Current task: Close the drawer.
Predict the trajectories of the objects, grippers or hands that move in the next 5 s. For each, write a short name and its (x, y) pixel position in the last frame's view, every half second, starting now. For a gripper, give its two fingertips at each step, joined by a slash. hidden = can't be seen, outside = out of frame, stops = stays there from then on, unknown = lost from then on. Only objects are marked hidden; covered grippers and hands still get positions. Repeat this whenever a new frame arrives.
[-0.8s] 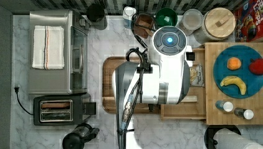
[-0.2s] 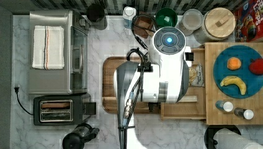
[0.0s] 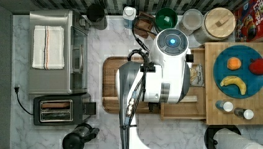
wooden drawer with black handle: (181, 84) (181, 84) (181, 84) (181, 84) (181, 84) (181, 84) (181, 84) (185, 84) (191, 84) (202, 84) (217, 84)
bag of chips: (186, 76) (186, 76) (186, 76) (186, 76) (186, 76) (186, 76) (186, 76) (189, 76) (196, 76) (206, 76) hidden
cream rectangular bar: (185, 99) (185, 99) (185, 99) (185, 99) (185, 99) (185, 99) (185, 99) (189, 99) (196, 99) (206, 99) hidden
gripper: (160, 73)/(153, 67) (158, 80)/(142, 68) (145, 79)/(128, 72) (129, 80)/(124, 79) (131, 81)/(128, 81) (133, 82)/(130, 82) (139, 85)/(136, 85) (151, 82)/(148, 82) (159, 83)/(156, 83) (170, 82)/(167, 83) (187, 82)/(184, 83)

